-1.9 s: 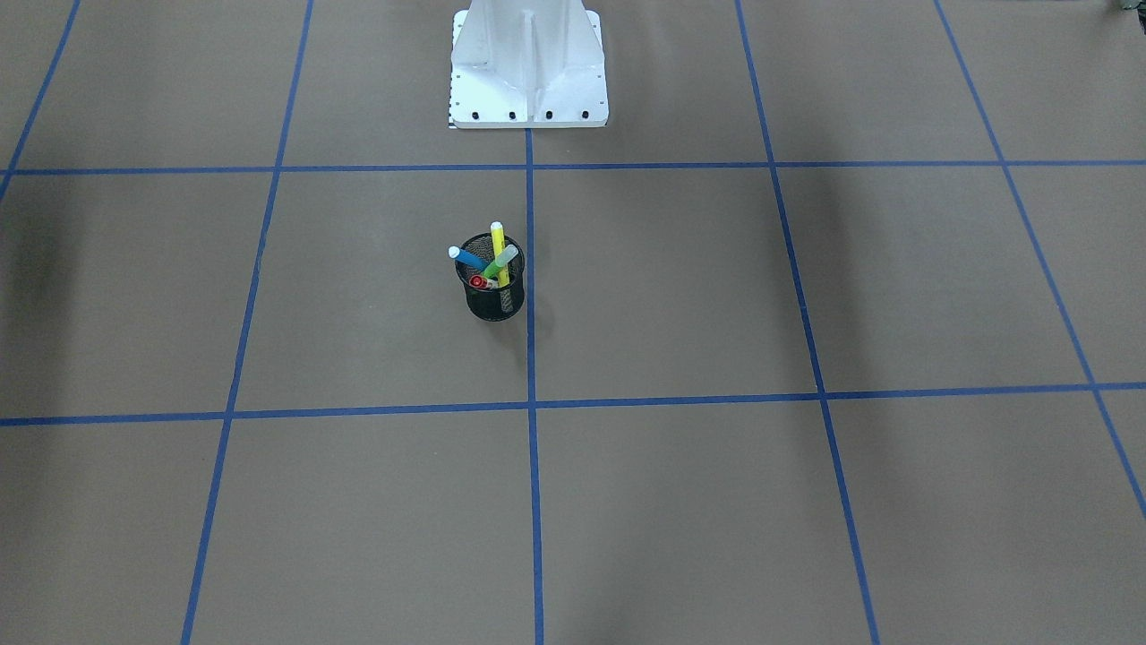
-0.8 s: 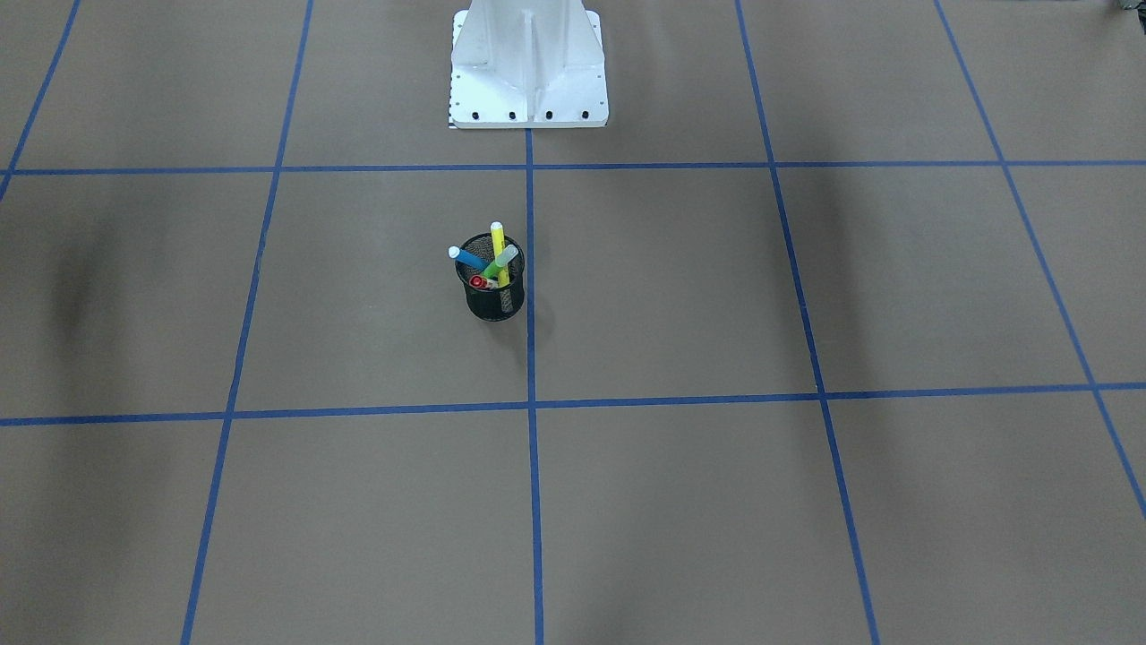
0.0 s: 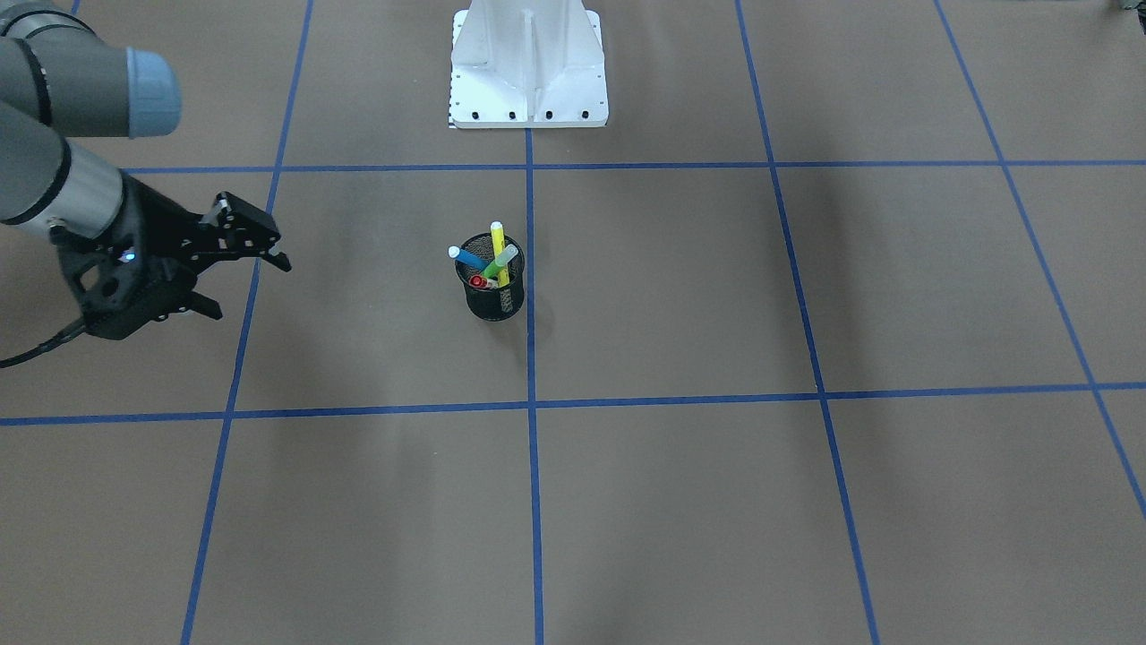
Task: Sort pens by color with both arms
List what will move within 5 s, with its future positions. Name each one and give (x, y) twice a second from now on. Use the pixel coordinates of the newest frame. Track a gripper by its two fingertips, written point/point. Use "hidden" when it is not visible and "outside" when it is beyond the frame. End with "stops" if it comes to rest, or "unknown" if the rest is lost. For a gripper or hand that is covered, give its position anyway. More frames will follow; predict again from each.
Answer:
robot's right gripper: (284, 269)/(221, 313) (407, 246)/(347, 280) (443, 244)/(382, 268) (470, 245)/(413, 263) (479, 255)/(423, 265) (487, 250)/(440, 257) (487, 252)/(448, 259) (481, 277)/(440, 281) (482, 276)/(440, 280) (489, 260)/(445, 265) (495, 251)/(453, 257)

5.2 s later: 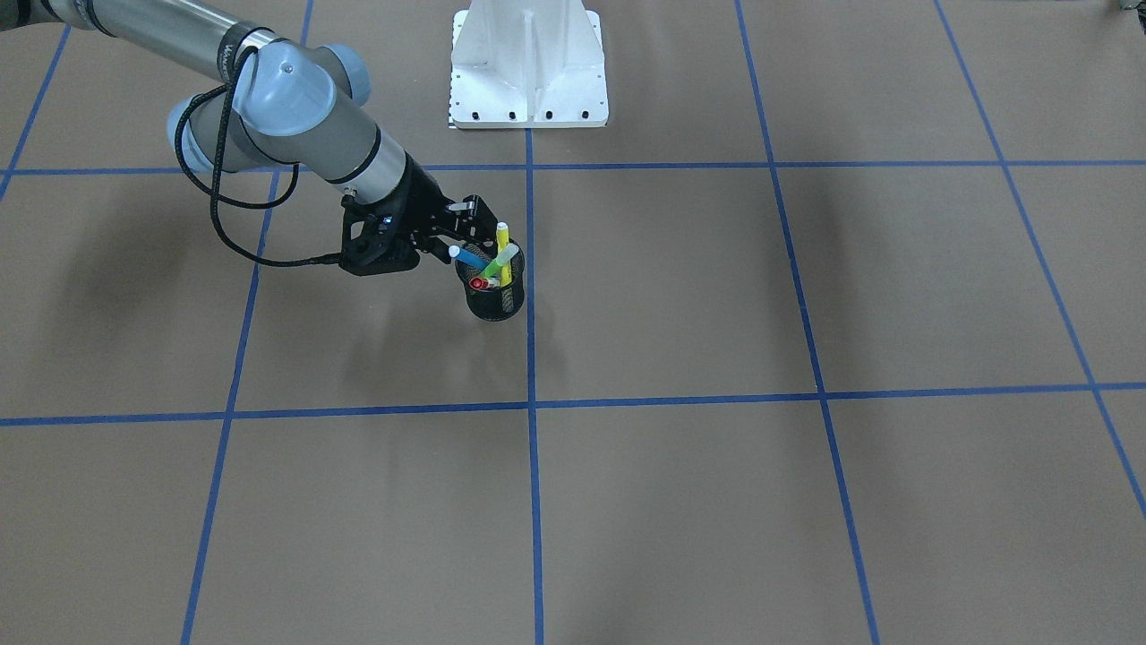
blue pen: (478, 269) (478, 269) (478, 269) (478, 269) (478, 269) (478, 267) (476, 260) (474, 254) (465, 244) (440, 227) (433, 264)
robot's left gripper: outside outside outside outside outside outside outside outside outside outside (1039, 324)/(980, 304)
robot's right gripper: (494, 254)/(452, 260) (489, 259)/(449, 265) (484, 258)/(447, 263) (482, 254)/(448, 259) (480, 254)/(455, 258) (477, 257)/(458, 259) (473, 259)/(461, 260) (471, 252)/(460, 253) (446, 241)/(435, 243) (419, 222)/(408, 223) (395, 261)/(383, 262)

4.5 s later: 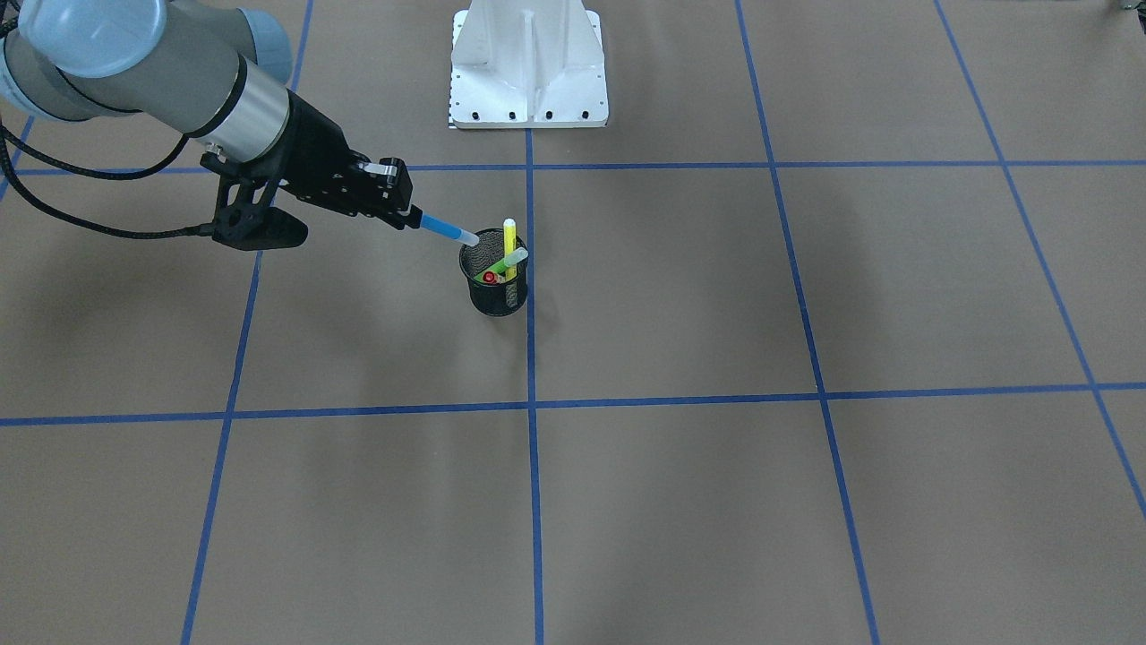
blue pen: (439, 226) (432, 266) (424, 293) (417, 294) hidden hidden hidden (444, 369) stops
robot's left gripper: outside (1030, 324)/(970, 304) (911, 326)/(842, 295) (780, 339)/(704, 307) (730, 351)/(652, 318) (718, 355)/(640, 322) (713, 357)/(635, 324) (694, 352)/(616, 320) (635, 333)/(557, 304) (579, 313)/(501, 290) (535, 298)/(466, 276)
robot's right gripper: (418, 223)/(406, 224) (395, 263)/(383, 264) (422, 297)/(409, 298) (416, 292)/(403, 294) (437, 278)/(423, 279) (426, 292)/(412, 292) (434, 302)/(412, 302) (425, 323)/(368, 327) (346, 363)/(253, 377) (319, 379)/(221, 394) (316, 382)/(218, 396)

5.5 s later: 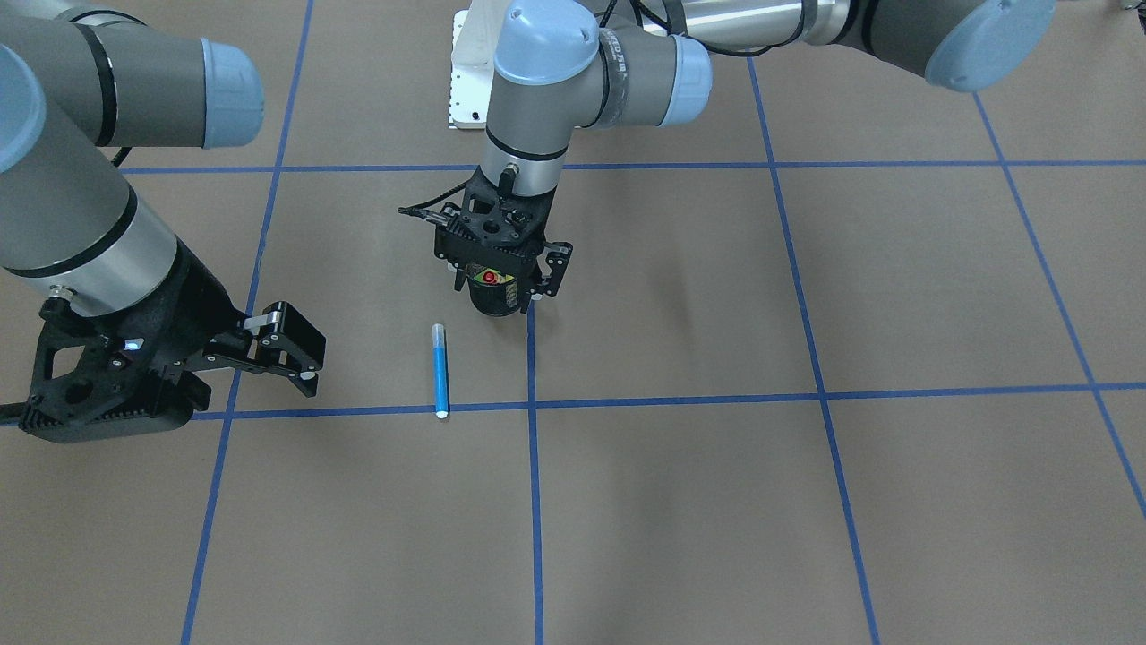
red and white marker: (491, 281) (491, 281) (491, 281) (491, 281) (491, 281) (485, 276) (478, 269) (472, 262) (462, 319) (457, 353) hidden
robot's left gripper: (522, 308)/(462, 286) (515, 297)/(462, 277) (512, 294)/(468, 277) (507, 292)/(475, 279) (503, 290)/(479, 281) (492, 284)/(480, 279) (477, 249)/(465, 243) (469, 265)/(455, 259) (458, 358)/(443, 353) (459, 365)/(445, 360) (474, 362)/(461, 358)
robot's right gripper: (311, 387)/(213, 401) (307, 390)/(210, 403) (307, 392)/(209, 404) (305, 394)/(208, 407) (306, 403)/(209, 417) stops

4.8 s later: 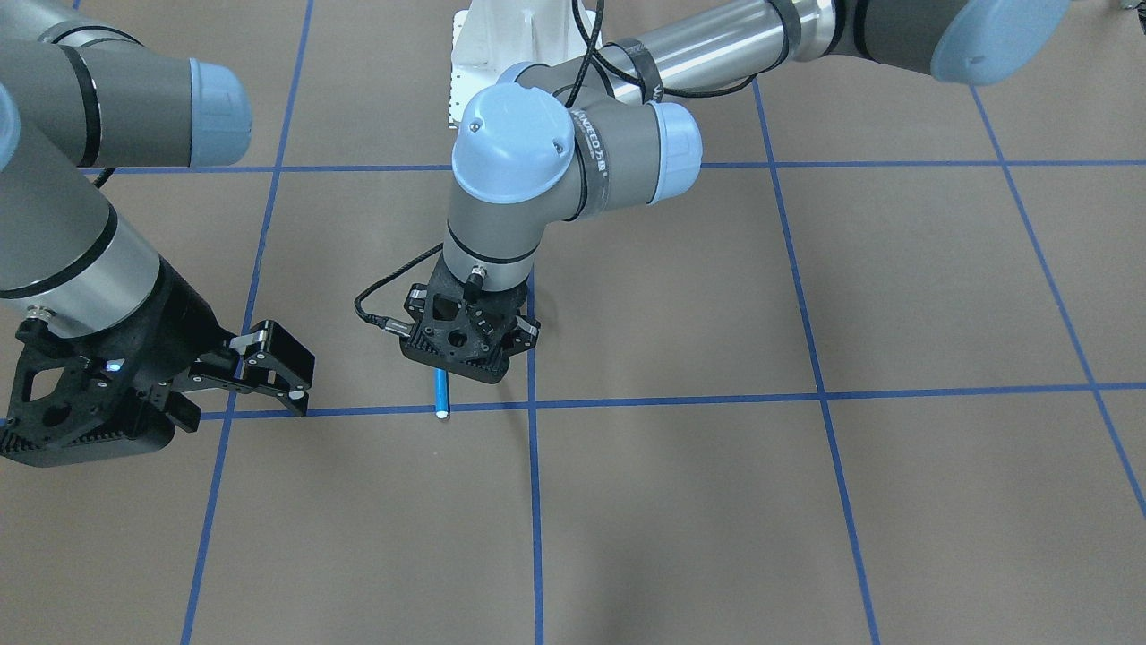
robot's left gripper: (469, 360)/(455, 356) (473, 360)/(459, 356) (464, 348)/(451, 343) (482, 353)/(430, 337) (600, 387)/(533, 359) (738, 389)/(677, 356) (809, 386)/(750, 352) (846, 385)/(788, 348) (859, 374)/(801, 337) stops
robot's right gripper: (302, 407)/(203, 422) (303, 406)/(205, 420) (303, 406)/(205, 420) (310, 406)/(212, 418) (397, 402)/(307, 397) (475, 363)/(393, 336) (523, 319)/(453, 283) (537, 298)/(474, 265) (544, 285)/(486, 257) (537, 276)/(485, 250) (530, 267)/(488, 247)

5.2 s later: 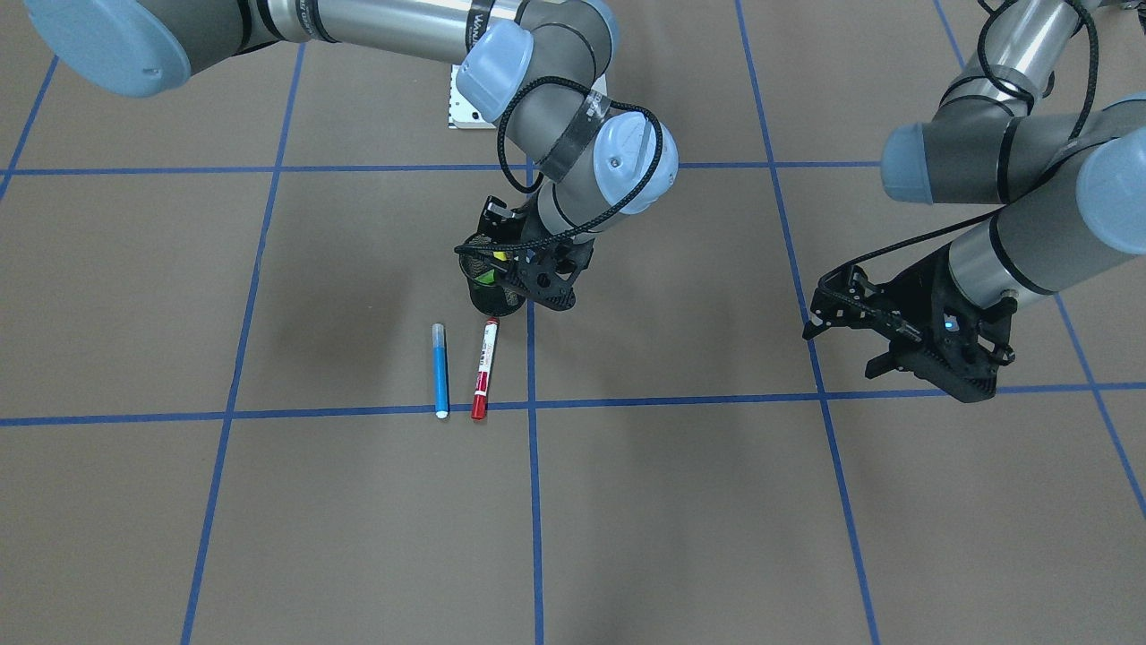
robot's right gripper: (529, 264)/(490, 246) (522, 261)/(497, 250) (518, 263)/(497, 253) (516, 269)/(491, 257) (511, 273)/(488, 263) (500, 280)/(482, 273) (493, 284)/(477, 278) (493, 280)/(481, 276) (485, 247)/(473, 242) (496, 261)/(481, 255) (514, 342)/(501, 336)

